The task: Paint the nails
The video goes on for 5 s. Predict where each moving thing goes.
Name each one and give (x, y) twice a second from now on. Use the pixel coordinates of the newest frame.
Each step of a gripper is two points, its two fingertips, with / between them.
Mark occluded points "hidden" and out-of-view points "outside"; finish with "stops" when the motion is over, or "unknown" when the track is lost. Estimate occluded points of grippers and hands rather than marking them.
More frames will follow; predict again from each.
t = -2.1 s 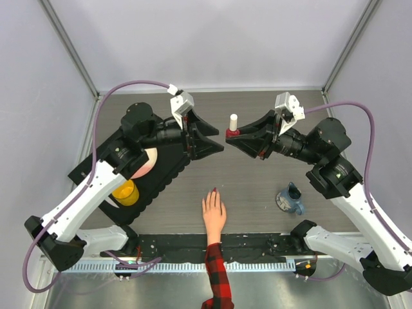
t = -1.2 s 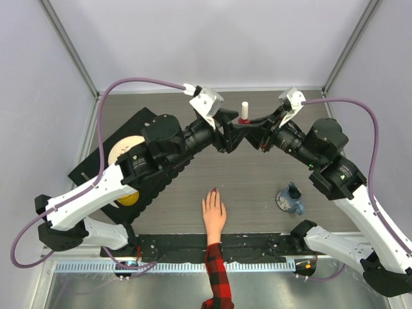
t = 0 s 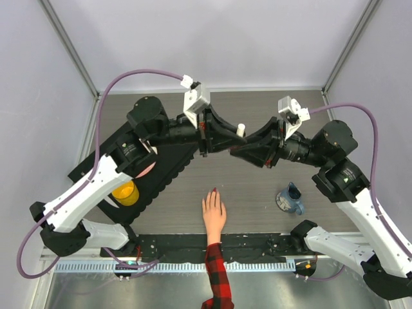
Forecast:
red nail polish bottle with white cap: (239, 139) (238, 135) (237, 122) (241, 124) (242, 140) (235, 145) (235, 128) (238, 118) (239, 125) (232, 151) (234, 128)
robot's left gripper: (247, 139)/(247, 141) (233, 146)/(233, 166) (227, 109)/(237, 121) (242, 107)/(251, 115) (253, 126)/(255, 129) (248, 146)/(242, 161) (215, 114)/(222, 129) (232, 108)/(241, 116) (249, 118)/(249, 119) (243, 147)/(239, 159) (211, 115)/(218, 129)
robot's right gripper: (231, 150)/(232, 144) (230, 158)/(230, 152) (232, 133)/(235, 128) (236, 130)/(239, 126) (236, 142)/(238, 137) (230, 163)/(230, 157) (230, 136)/(232, 131) (233, 130)/(237, 126) (234, 134)/(237, 130) (227, 164)/(226, 158) (228, 139)/(230, 134)

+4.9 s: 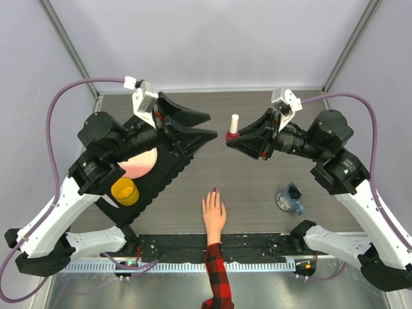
red nail polish bottle with white cap: (233, 129) (240, 115) (241, 116) (241, 135) (236, 140) (237, 121) (240, 127) (235, 154) (233, 129) (238, 124) (238, 134)
robot's left gripper: (212, 117)/(218, 132) (233, 109)/(243, 120) (246, 112)/(250, 115) (254, 151)/(253, 154) (216, 123)/(221, 141) (232, 109)/(241, 118) (250, 121)/(251, 122) (247, 156)/(242, 171) (212, 114)/(220, 129) (235, 115)/(244, 123) (250, 139)/(250, 141)
robot's right gripper: (228, 141)/(230, 135) (234, 127)/(237, 123) (235, 129)/(238, 125) (237, 161)/(237, 155) (231, 149)/(231, 143) (233, 132)/(236, 128) (236, 135)/(239, 131) (232, 168)/(231, 161) (230, 139)/(232, 134) (235, 135)/(238, 131) (234, 151)/(236, 146)

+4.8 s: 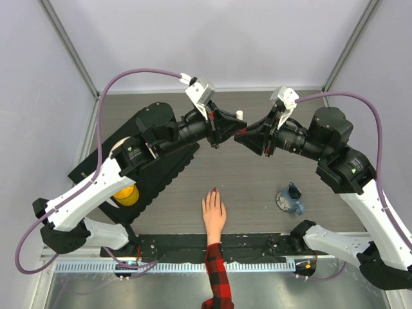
red nail polish bottle with white cap: (240, 125) (235, 149) (233, 145) (235, 135) (237, 154) (235, 162) (237, 137) (240, 128) (243, 151) (238, 160) (238, 141)
robot's left gripper: (244, 120)/(245, 121) (245, 166)/(243, 169) (222, 125)/(227, 142) (238, 118)/(245, 127) (249, 140)/(249, 143) (240, 161)/(234, 178) (221, 115)/(229, 129) (237, 115)/(246, 123) (251, 141)/(251, 142) (244, 157)/(234, 173) (222, 118)/(227, 129)
robot's right gripper: (236, 136)/(239, 131) (233, 176)/(231, 170) (229, 151)/(230, 146) (231, 143)/(234, 138) (233, 156)/(234, 151) (235, 178)/(234, 171) (237, 143)/(239, 138) (239, 137)/(243, 133) (240, 156)/(241, 150) (235, 173)/(234, 167) (238, 148)/(240, 143)

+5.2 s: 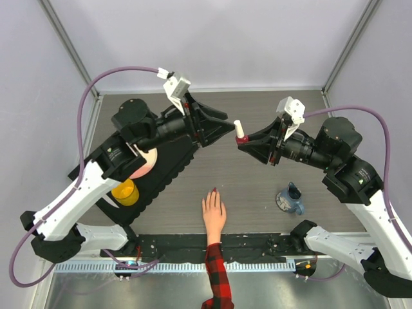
red nail polish bottle with white cap: (240, 133) (243, 131) (240, 167) (236, 159) (238, 141) (241, 145) (237, 170) (234, 151) (236, 153) (236, 155) (233, 146)
robot's left gripper: (228, 116)/(235, 125) (247, 127)/(248, 129) (245, 168)/(244, 171) (230, 148)/(228, 169) (232, 122)/(239, 134) (249, 142)/(249, 145) (243, 167)/(235, 184) (216, 125)/(223, 149) (232, 140)/(238, 155) (236, 150)/(236, 152) (230, 137)/(231, 138)
robot's right gripper: (240, 144)/(242, 139) (242, 142)/(244, 137) (237, 178)/(235, 172) (236, 166)/(236, 160) (238, 150)/(240, 145) (237, 156)/(239, 151) (236, 180)/(234, 174) (235, 161)/(236, 155) (237, 162)/(238, 156) (238, 164)/(240, 158) (246, 159)/(263, 141)

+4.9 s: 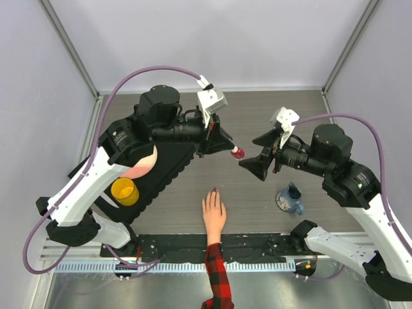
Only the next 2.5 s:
red nail polish bottle with white cap: (235, 149) (225, 135) (221, 138) stops
robot's left gripper: (233, 142)/(234, 144) (225, 131)/(226, 132) (223, 134)/(225, 135) (223, 133)/(224, 134) (217, 131)/(225, 135) (212, 99)/(225, 106)
robot's right gripper: (240, 161)/(253, 141) (272, 166)/(293, 158) (287, 176)/(308, 173) (289, 177)/(310, 175) (288, 176)/(310, 175) (309, 153)/(337, 159)

